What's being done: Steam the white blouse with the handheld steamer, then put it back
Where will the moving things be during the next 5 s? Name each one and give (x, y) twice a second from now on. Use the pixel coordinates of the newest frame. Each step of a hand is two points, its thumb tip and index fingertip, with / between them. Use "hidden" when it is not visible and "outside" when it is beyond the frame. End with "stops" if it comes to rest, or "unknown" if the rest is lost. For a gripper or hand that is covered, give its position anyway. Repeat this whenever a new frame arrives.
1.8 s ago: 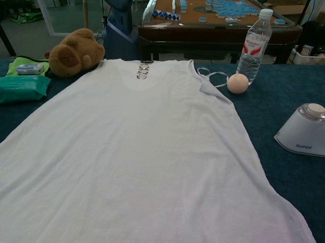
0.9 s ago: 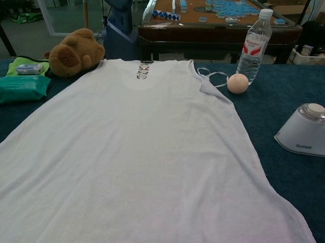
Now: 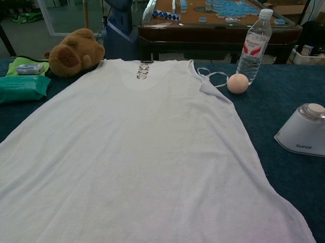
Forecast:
white handheld steamer: (321, 133) (321, 133) (320, 132) (317, 129) (312, 126) (308, 119) (296, 109) (272, 99) (232, 95) (206, 107) (191, 118)
left robot hand: outside outside outside outside outside outside outside (4, 150)/(43, 100) (24, 197)/(81, 150) (31, 210)/(86, 163) (31, 218)/(86, 172)
right robot hand: outside outside outside outside outside outside outside (300, 96)/(291, 79) (254, 86)/(244, 72) (225, 97)/(216, 85) (209, 108)/(200, 96)

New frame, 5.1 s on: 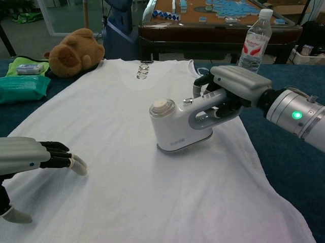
white handheld steamer: (188, 120) (180, 131) (161, 145) (172, 147) (188, 142) (184, 164) (183, 175) (177, 151) (188, 134) (182, 159) (191, 165)
right robot hand: (206, 111)/(197, 99) (197, 124)/(188, 111) (178, 142)/(168, 128) (189, 144)/(177, 130) (205, 141)/(194, 127) (204, 162)/(190, 147) (204, 171)/(187, 156) (196, 146)/(182, 133) (203, 132)/(193, 117) (201, 157)/(187, 142) (212, 159)/(196, 143)

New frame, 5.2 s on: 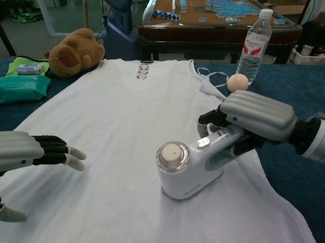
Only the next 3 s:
white handheld steamer: (199, 161) (269, 133) (310, 127) (324, 131) (324, 139) stops
left robot hand: (26, 219)/(83, 169) (25, 197)/(79, 147) (24, 186)/(76, 135) (24, 182)/(75, 131) (24, 177)/(74, 126) (16, 157)/(53, 106) (0, 119)/(8, 66)
right robot hand: (221, 153)/(204, 137) (292, 127)/(278, 110) outside outside outside outside outside

